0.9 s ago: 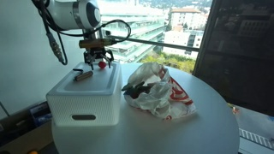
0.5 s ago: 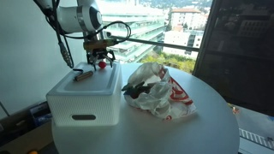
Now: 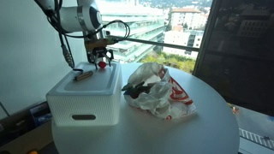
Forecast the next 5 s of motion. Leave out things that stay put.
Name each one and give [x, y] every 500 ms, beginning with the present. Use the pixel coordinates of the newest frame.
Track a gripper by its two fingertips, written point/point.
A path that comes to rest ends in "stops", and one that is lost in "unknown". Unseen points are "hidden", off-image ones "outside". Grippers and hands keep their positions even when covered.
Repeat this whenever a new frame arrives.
small red ball: [102, 65] [103, 63] [119, 62] [136, 60] [147, 73] hidden hidden hidden hidden hidden hidden
gripper: [110, 66]/[98, 69] [108, 66]/[100, 68] [121, 56]/[113, 57] [142, 60]/[134, 60] [153, 77]/[145, 76] [160, 83]/[152, 82] [163, 72]/[150, 72] [152, 64]/[139, 65] [121, 66]/[107, 66] [99, 67]/[86, 66] [98, 73]/[85, 71]

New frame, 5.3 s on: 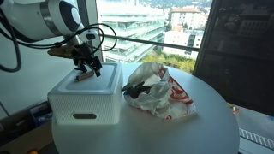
copper flashlight with black strap: [84, 75] [84, 76] [86, 77] [94, 73] [109, 63] [125, 57] [133, 52] [138, 52] [143, 56] [146, 61] hidden
gripper: [98, 76]/[86, 73] [97, 77]/[84, 74] [95, 79]/[86, 77] [98, 73]/[94, 73] [115, 61]/[111, 60] [134, 56]/[131, 54] [141, 51]/[140, 48] [140, 56]/[140, 52] [147, 60]/[147, 56] [148, 67]/[149, 63] [148, 68]/[149, 58]

